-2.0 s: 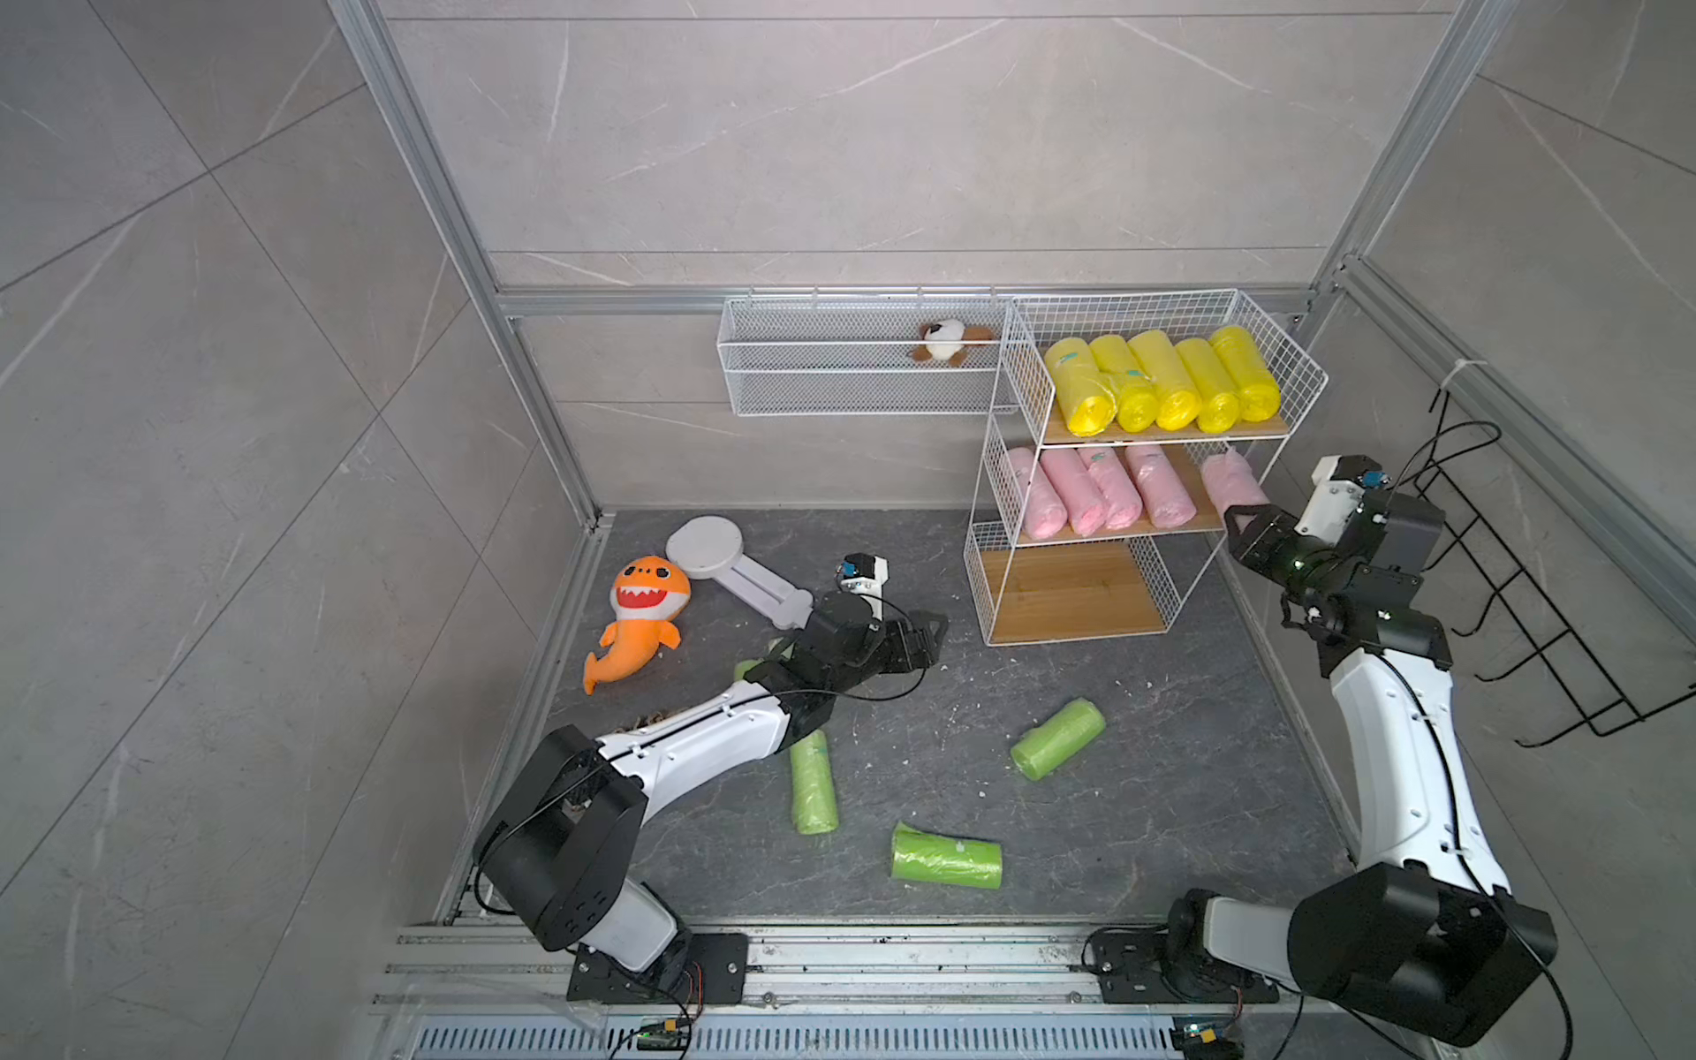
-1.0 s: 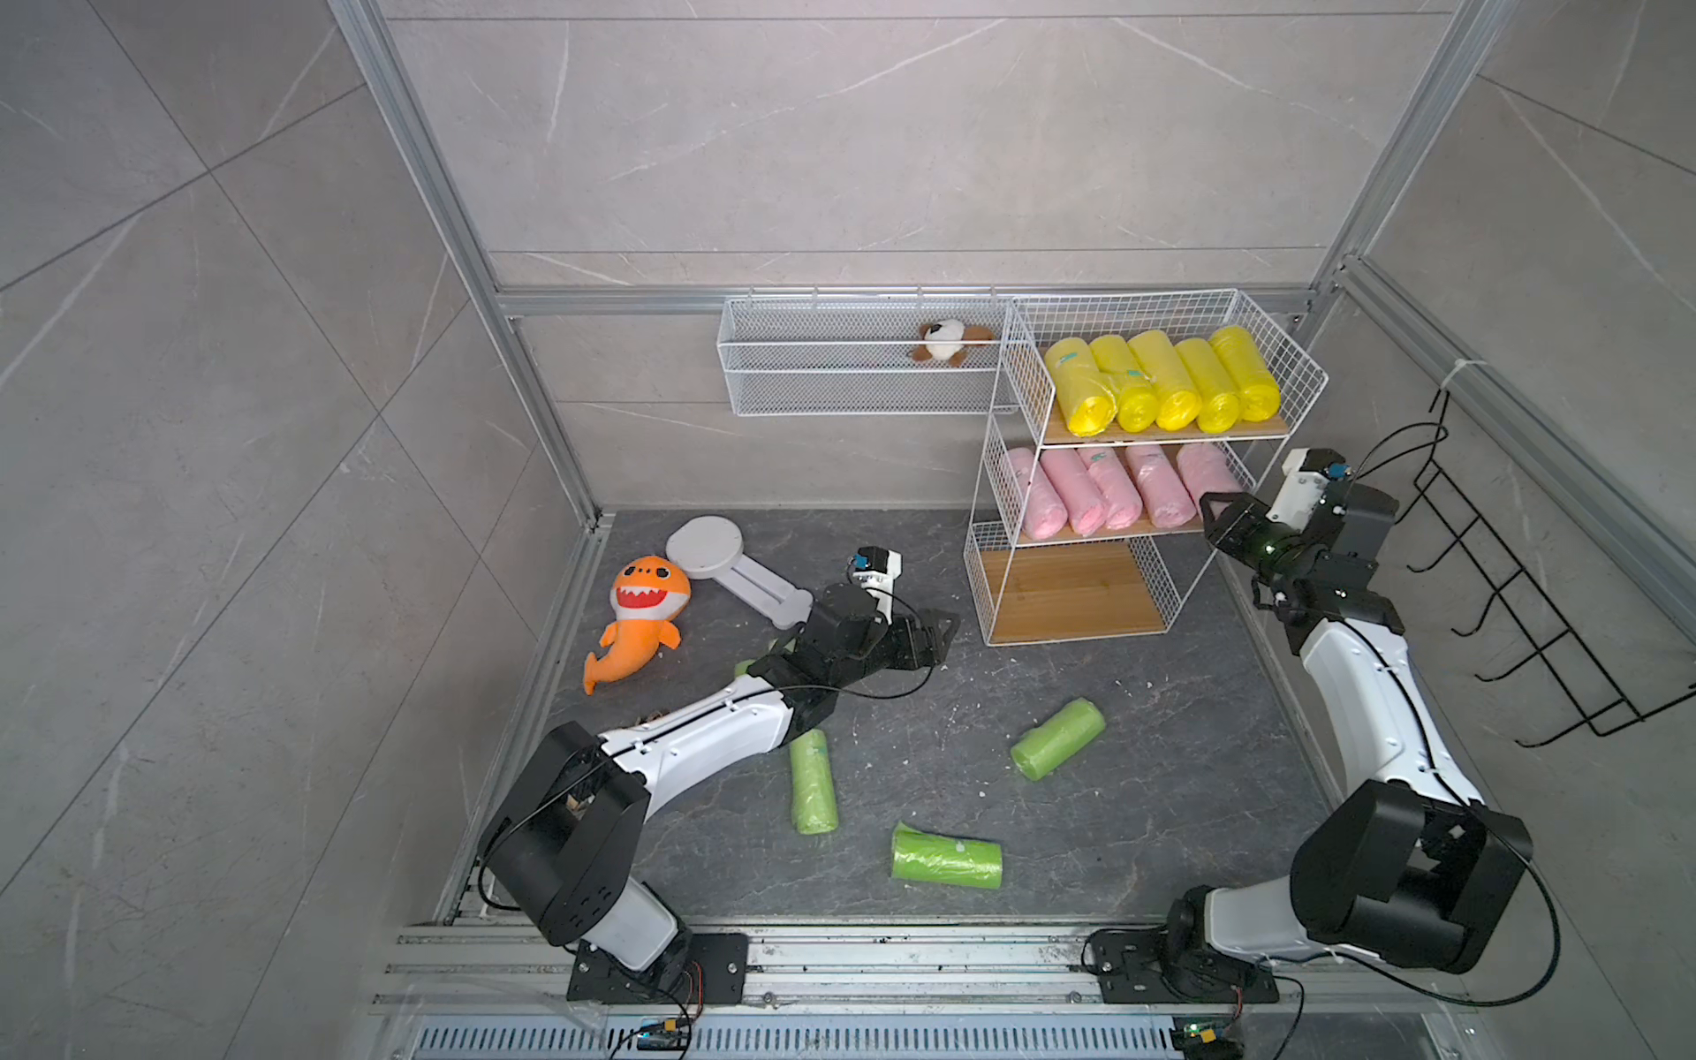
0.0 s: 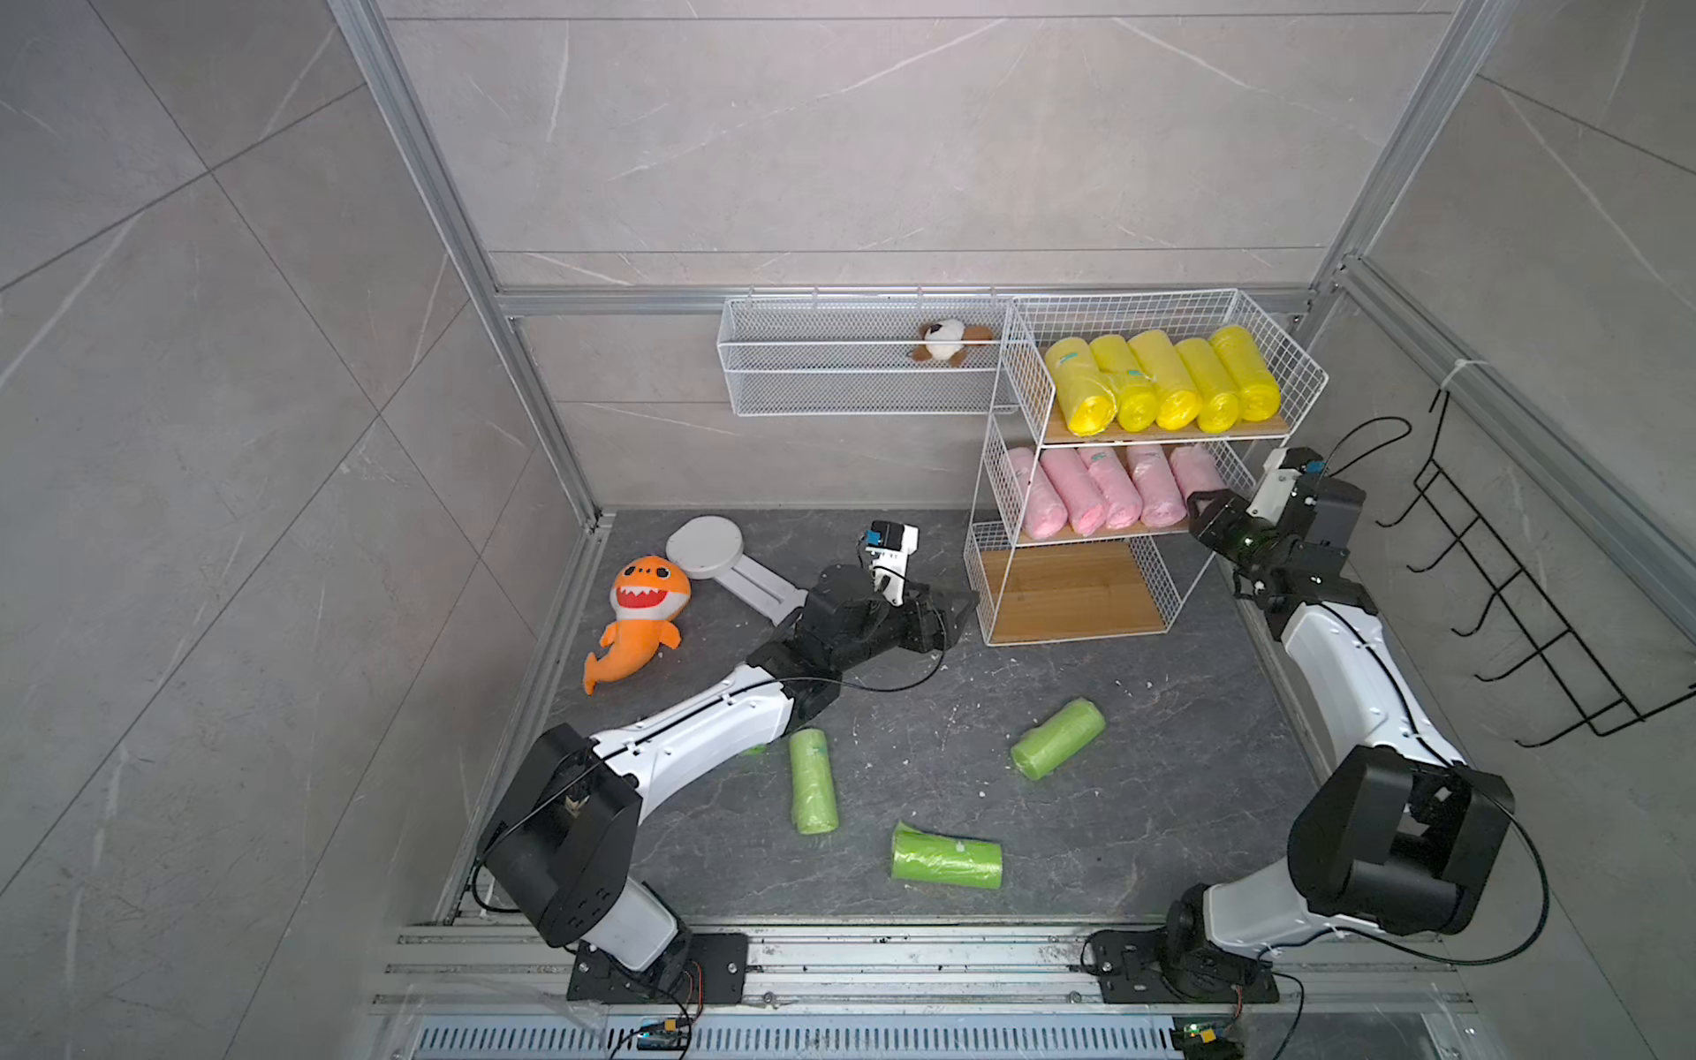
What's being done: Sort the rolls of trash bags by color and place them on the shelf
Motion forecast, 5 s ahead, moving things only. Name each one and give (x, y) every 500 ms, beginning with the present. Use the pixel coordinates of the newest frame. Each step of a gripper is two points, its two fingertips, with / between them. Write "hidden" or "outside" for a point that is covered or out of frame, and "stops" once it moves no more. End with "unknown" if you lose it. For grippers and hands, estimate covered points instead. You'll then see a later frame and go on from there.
green trash bag roll: (750, 708) (750, 708) (750, 708) (750, 708) (750, 708) (750, 708) (750, 708) (750, 708) (751, 708) (762, 700) (793, 661)
robot's left gripper: (931, 586)/(975, 596) (929, 590)/(973, 600) (927, 591)/(971, 601) (940, 598)/(984, 610) (940, 597)/(984, 609) (928, 603)/(975, 612) (815, 631)/(868, 627) (712, 666)/(762, 648) (727, 686)/(771, 673) (735, 685)/(762, 677) (733, 625)/(747, 613)
robot's right gripper: (1193, 497)/(1212, 509) (1192, 490)/(1217, 506) (1209, 485)/(1241, 506) (1217, 514)/(1237, 525) (1202, 519)/(1214, 527) (1200, 498)/(1216, 508) (1178, 538)/(1214, 551) (1033, 641)/(1072, 635) (919, 705)/(951, 683) (911, 705)/(944, 686) (874, 695)/(905, 673)

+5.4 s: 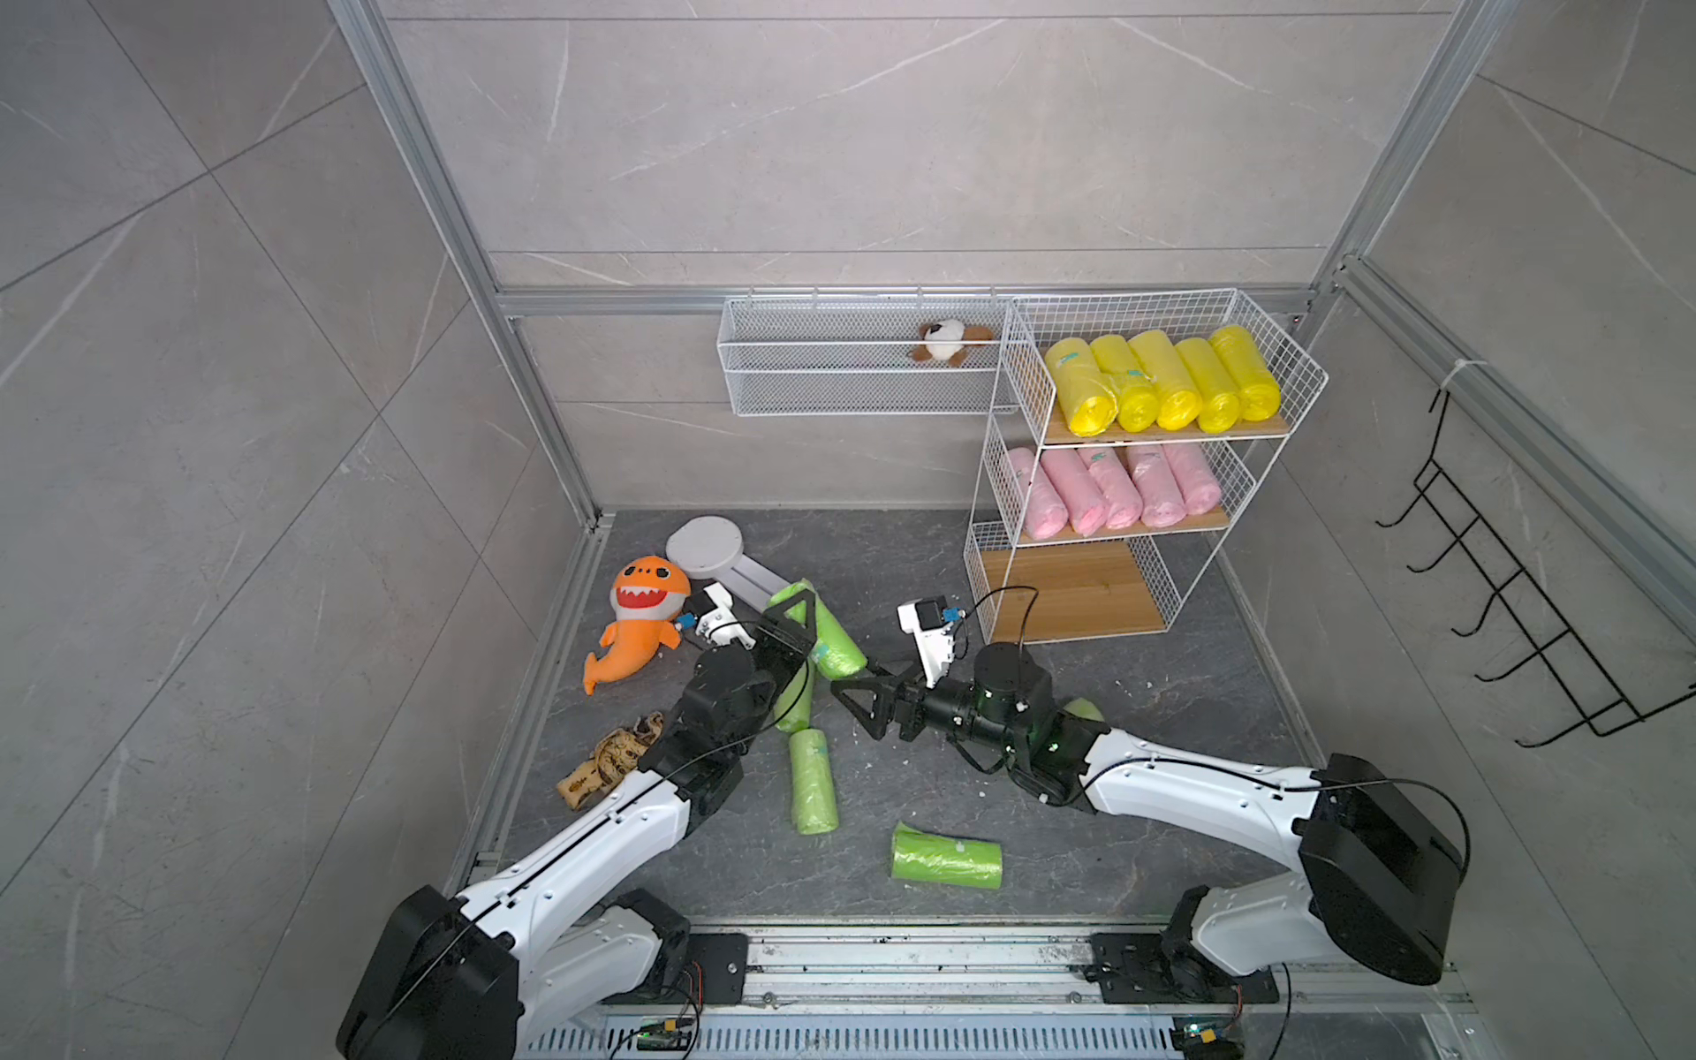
green trash bag roll: (819, 631) (831, 629) (870, 631) (939, 635) (1020, 638) (1042, 616) (1023, 595) stops
robot's left gripper: (796, 606)/(802, 594) (812, 607)/(814, 594) (808, 617)/(815, 589) (782, 628)/(813, 599) (800, 628)/(835, 602) (808, 626)/(844, 602) (812, 627)/(847, 603) (810, 623)/(845, 600) (810, 624)/(845, 600) (808, 627)/(845, 604) (768, 657)/(817, 641)
robot's right gripper: (833, 685)/(868, 661) (840, 659)/(860, 650) (864, 656)/(879, 650) (948, 697)/(965, 696) (1040, 677)/(1059, 683) (1037, 622)/(1055, 628) (1020, 615)/(1035, 623) (1001, 601)/(1014, 609) (996, 603)/(1015, 614) (1002, 587)/(1027, 601) (1035, 598)/(1064, 610)

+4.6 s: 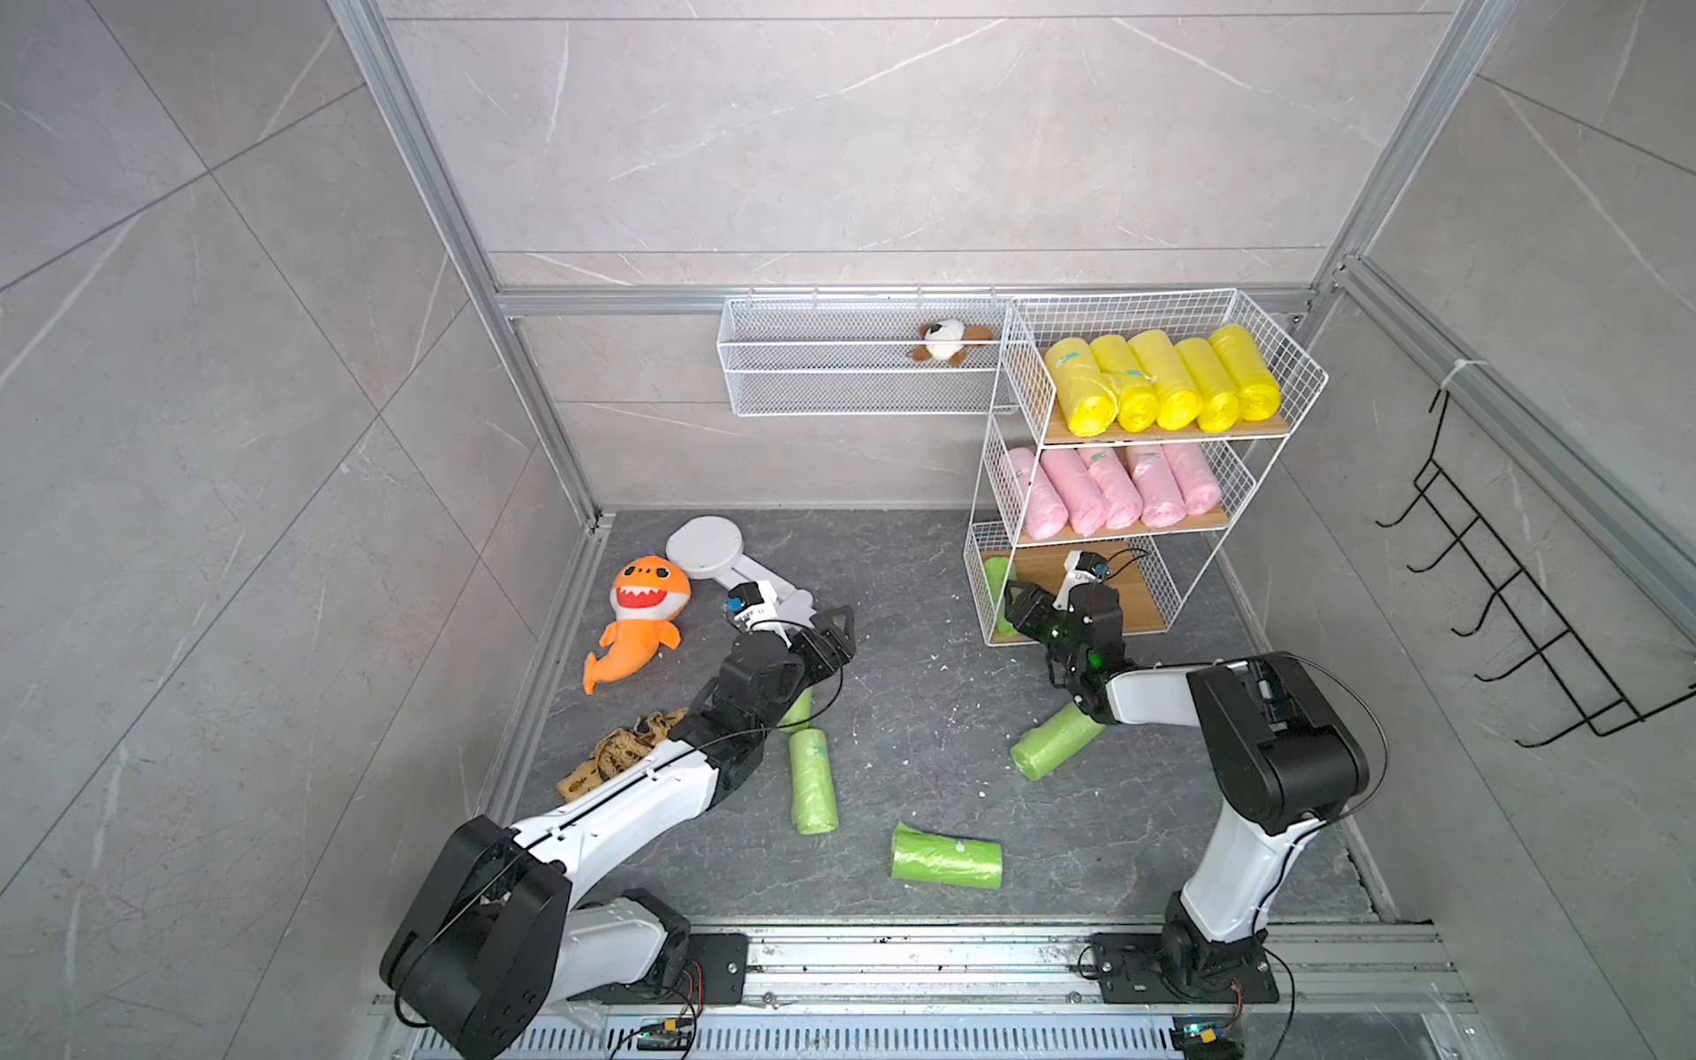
green trash bag roll: (792, 686) (792, 686) (792, 686) (787, 683) (797, 651) (818, 639) (833, 644) (876, 651) (941, 663) (1018, 674) (1066, 644)
robot's left gripper: (806, 631)/(845, 610) (764, 662)/(814, 647) (776, 651)/(822, 646) (783, 652)/(809, 651) (779, 601)/(796, 593) (793, 602)/(802, 591) (812, 616)/(816, 604) (805, 619)/(814, 593) (791, 623)/(823, 597) (812, 615)/(853, 597) (821, 619)/(862, 602)
robot's right gripper: (1007, 584)/(1032, 597) (1038, 603)/(1067, 615) (1036, 625)/(1066, 637) (1030, 630)/(1061, 641) (948, 655)/(983, 647) (838, 703)/(877, 675) (831, 677)/(861, 660) (845, 671)/(864, 661) (928, 668)/(948, 662) (1015, 695)/(1038, 693) (1089, 660)/(1112, 666)

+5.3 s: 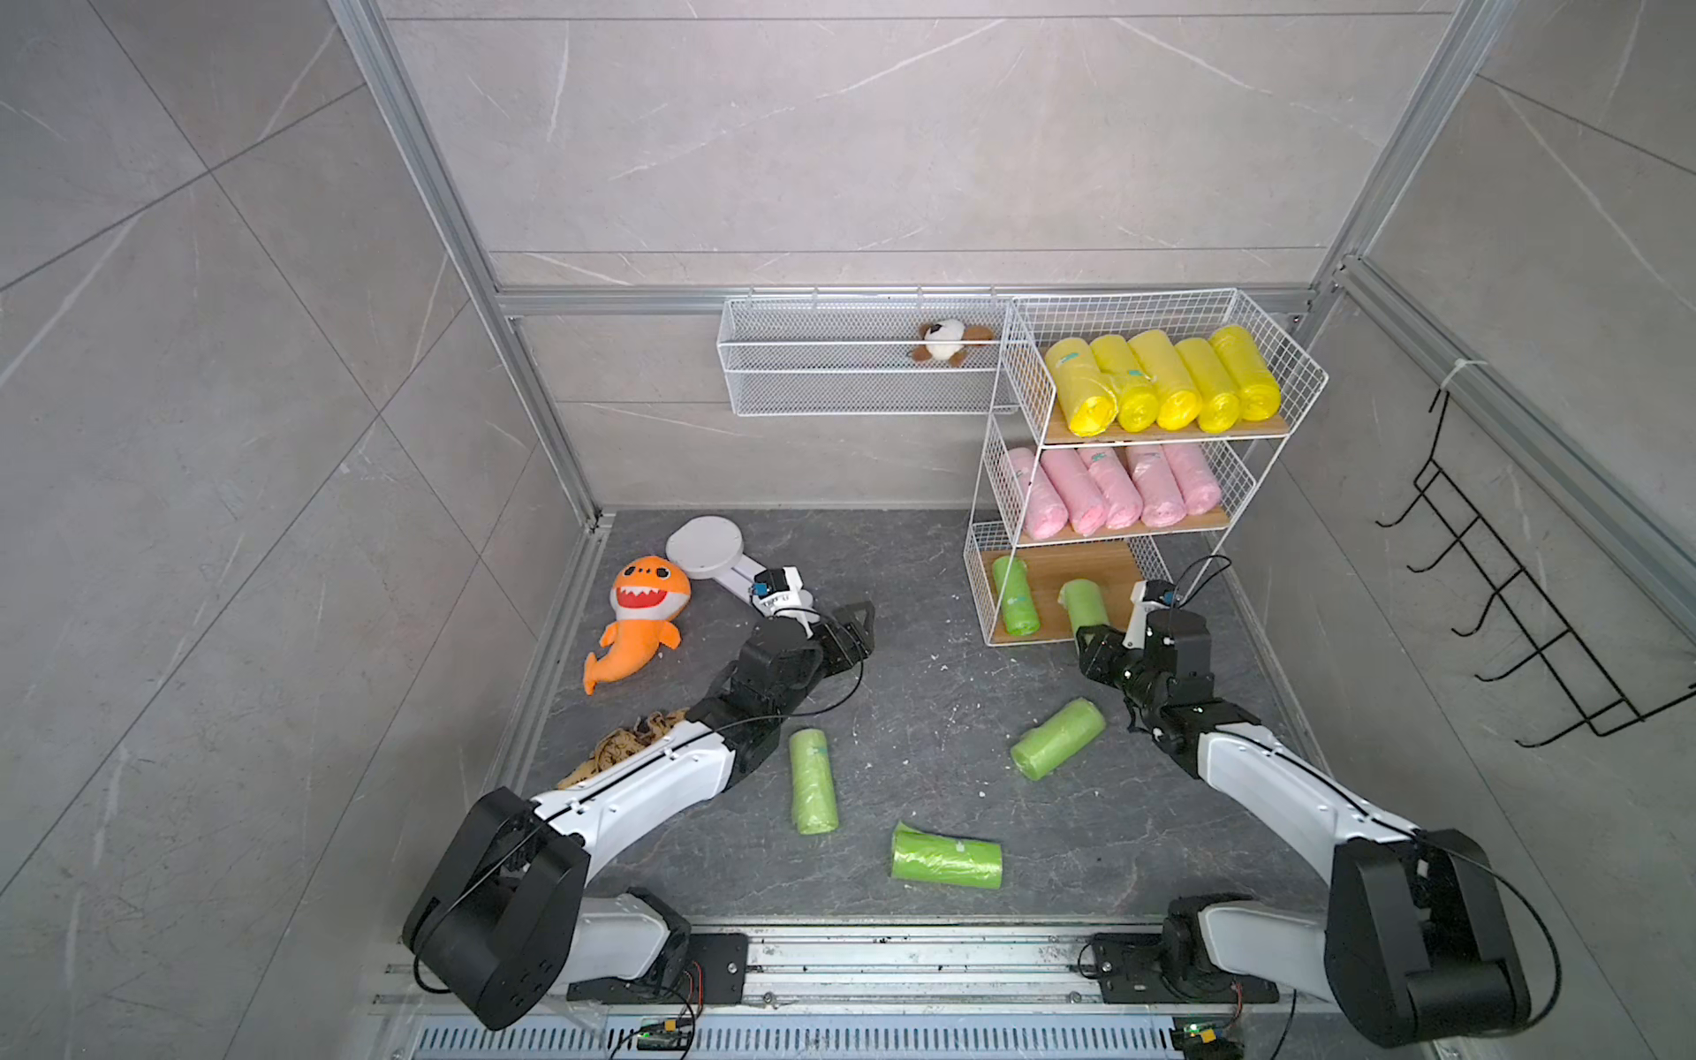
green trash bag roll: (1089, 620) (1067, 600) (1053, 592) (1038, 589) stops
robot's left gripper: (828, 622)/(869, 606) (868, 624)/(907, 611) (873, 626)/(911, 614) (873, 626)/(912, 614) (877, 621)/(915, 610) (877, 622)/(915, 610) (877, 622)/(915, 610) (875, 628)/(914, 617) (800, 686)/(850, 673) (782, 763)/(832, 749) (800, 745)/(829, 738)
robot's right gripper: (1081, 631)/(1102, 639) (1058, 612)/(1077, 620) (1051, 595)/(1066, 604) (1036, 594)/(1050, 603) (1033, 597)/(1048, 606) (1038, 595)/(1055, 606) (1029, 596)/(1049, 608) (1054, 586)/(1080, 600) (1058, 609)/(1087, 621) (1004, 658)/(1038, 661) (987, 669)/(1021, 671)

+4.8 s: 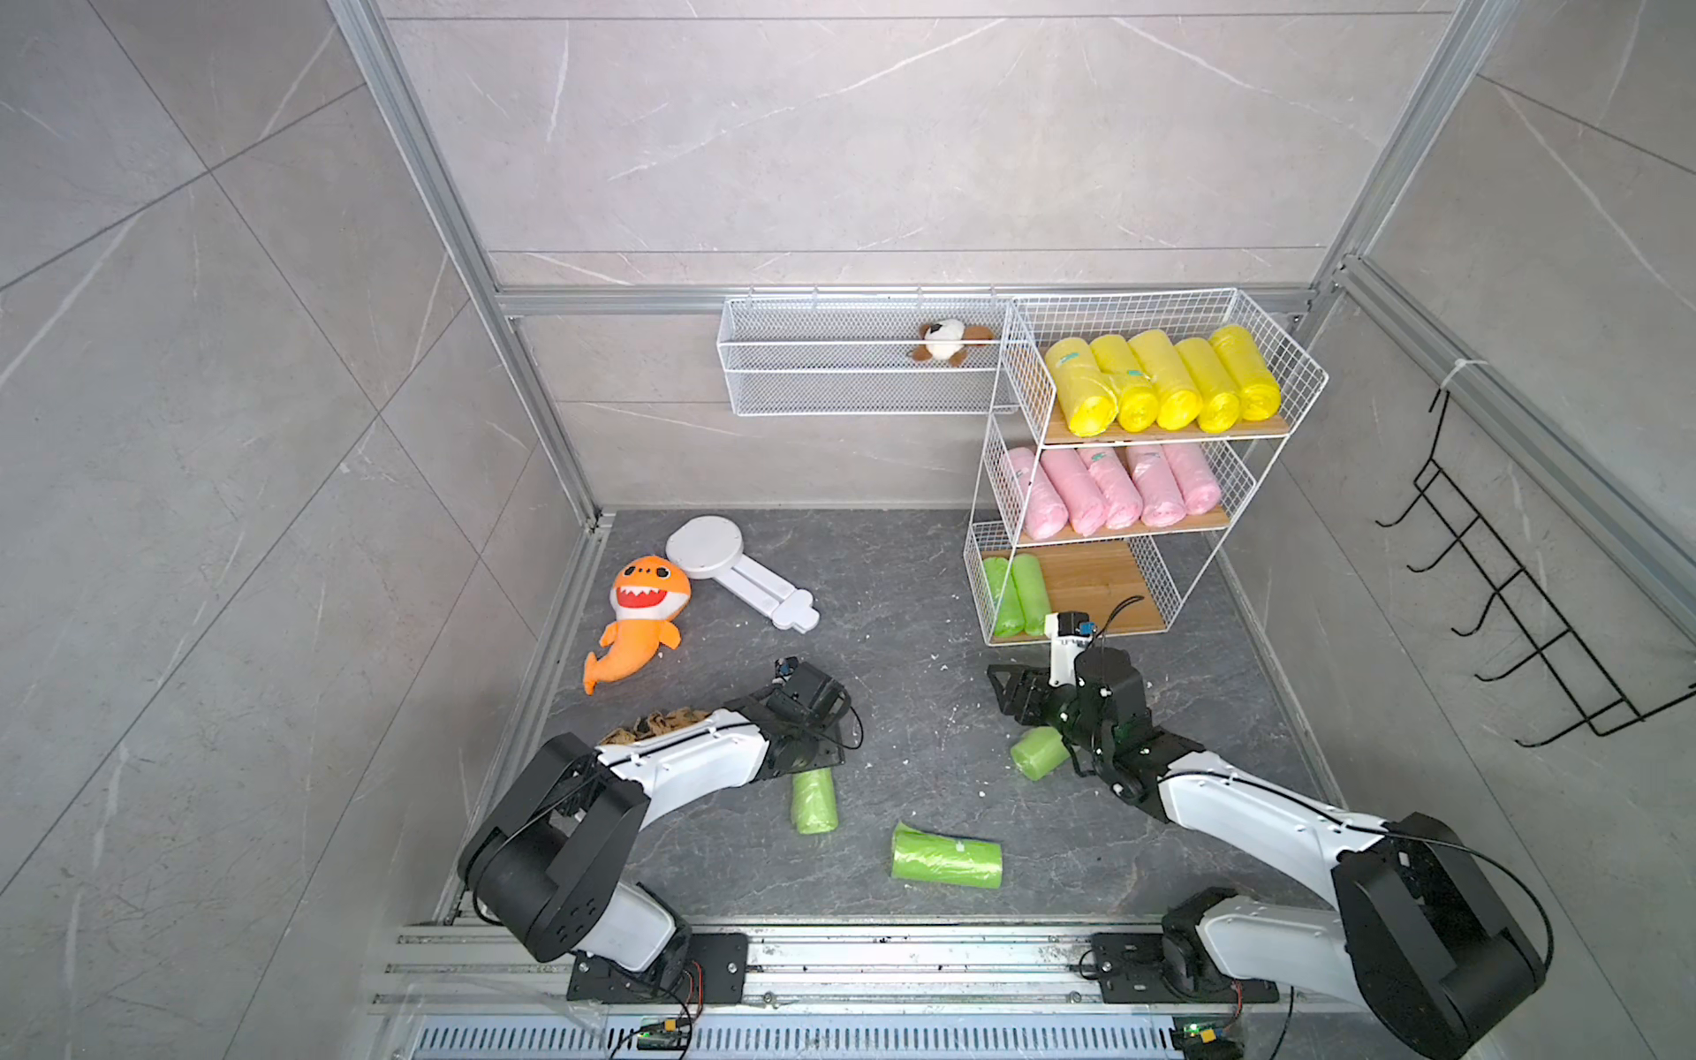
green trash bag roll: (811, 782) (827, 745) (864, 672) (878, 646) (882, 639) (926, 636) (1023, 671) (1099, 639) (1088, 601) (1075, 584) (1065, 585)
robot's left gripper: (793, 750)/(832, 741) (813, 705)/(838, 697) (839, 627)/(854, 613) (850, 607)/(859, 591) (850, 605)/(860, 583) (818, 618)/(849, 589) (807, 629)/(847, 605) (841, 628)/(880, 608) (868, 634)/(905, 617) (925, 637)/(964, 630) (931, 648)/(971, 642)
robot's right gripper: (990, 670)/(1024, 673) (960, 671)/(995, 666) (878, 702)/(916, 681) (868, 673)/(898, 658) (879, 657)/(892, 650) (929, 653)/(942, 650) (1024, 684)/(1038, 686) (1096, 644)/(1110, 651) (1082, 601)/(1093, 609) (1065, 589)/(1075, 597) (1052, 587)/(1067, 600)

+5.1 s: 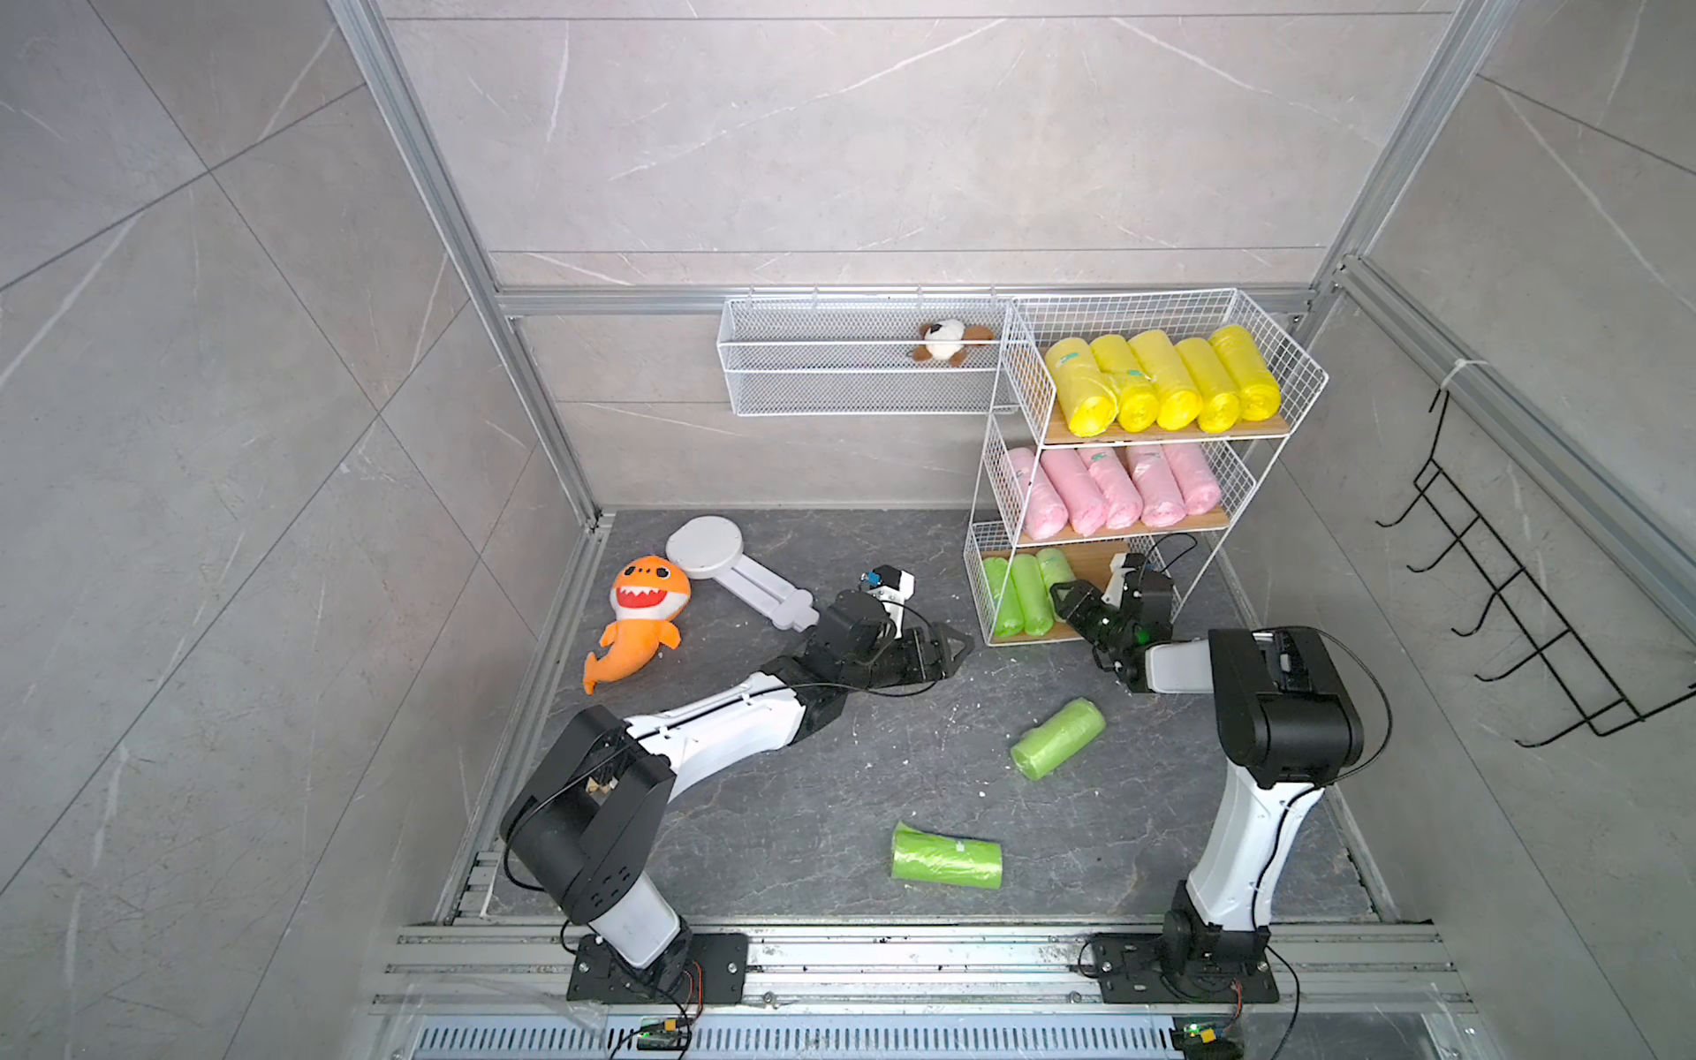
green trash bag roll: (946, 859) (946, 859) (946, 859) (946, 859) (944, 862) (938, 852) (915, 761) (893, 664) stops
robot's left gripper: (931, 648)/(971, 642) (932, 653)/(971, 648) (948, 705)/(993, 720) (980, 794)/(1010, 849) (980, 822)/(1002, 882) (979, 833)/(991, 866) (928, 722)/(948, 737) (875, 612)/(893, 605) (859, 612)/(868, 598) (857, 621)/(862, 605) (853, 625)/(861, 599)
robot's right gripper: (1053, 587)/(1070, 602) (1072, 579)/(1095, 597) (1090, 606)/(1117, 624) (1083, 637)/(1113, 656) (1079, 644)/(1108, 663) (1077, 649)/(1105, 669) (1076, 642)/(1103, 660) (975, 657)/(1002, 658) (897, 698)/(931, 687) (886, 676)/(907, 668) (904, 669)/(918, 665)

